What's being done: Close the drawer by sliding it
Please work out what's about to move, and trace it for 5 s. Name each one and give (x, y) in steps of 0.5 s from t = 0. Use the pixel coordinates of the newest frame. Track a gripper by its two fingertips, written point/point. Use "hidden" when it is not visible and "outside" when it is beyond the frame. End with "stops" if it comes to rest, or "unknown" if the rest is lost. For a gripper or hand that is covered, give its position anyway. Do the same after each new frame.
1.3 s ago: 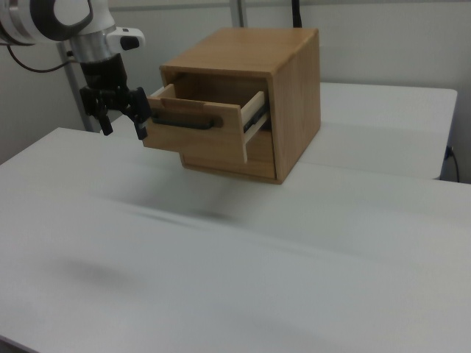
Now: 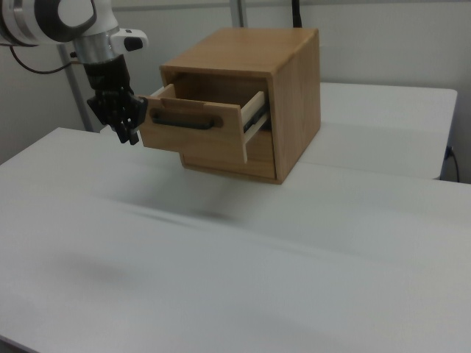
wooden drawer with black handle: (202, 123) (202, 123) (204, 120) (206, 117) (208, 114) (216, 105) (217, 103) stops
gripper: (137, 143)/(126, 142) (142, 149)/(140, 149) (166, 160)/(165, 159) (184, 149)/(183, 148) (197, 133)/(196, 133) (211, 118)/(210, 118) (216, 110)/(215, 110) (215, 120)/(214, 120) (190, 136)/(189, 135) (151, 141)/(150, 140) (141, 143)/(135, 142)

